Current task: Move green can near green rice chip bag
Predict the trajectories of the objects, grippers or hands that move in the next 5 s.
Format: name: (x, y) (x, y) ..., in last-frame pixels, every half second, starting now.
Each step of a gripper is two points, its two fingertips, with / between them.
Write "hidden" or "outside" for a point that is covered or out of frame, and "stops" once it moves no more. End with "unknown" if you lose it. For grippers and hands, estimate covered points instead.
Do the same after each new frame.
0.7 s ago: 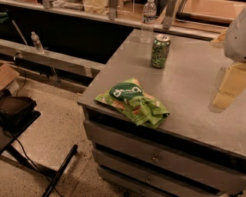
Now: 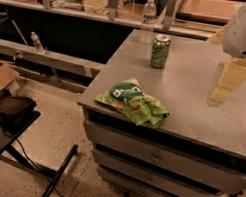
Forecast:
green soda can: (160, 52) (160, 52) (160, 52) (160, 52) (160, 52) (160, 52) (161, 50) (161, 48) (159, 47) (152, 48) (149, 57)
robot gripper with yellow fingers: (213, 104)/(208, 40) (205, 84)/(208, 28) (197, 63)/(207, 17) (184, 49)/(202, 13) (164, 50)/(183, 25) (152, 52)/(169, 35) (154, 48)/(165, 38) (154, 46)/(161, 39) (152, 45)/(159, 38) (145, 47)/(152, 38) (142, 57)/(150, 44)

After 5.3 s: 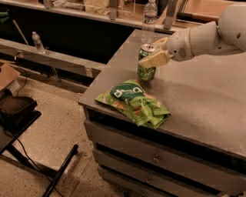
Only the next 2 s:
robot gripper with yellow fingers: (140, 63)/(148, 48) (140, 63)/(148, 48) (139, 65)/(149, 45) (144, 63)/(156, 33) (160, 49)/(174, 7)

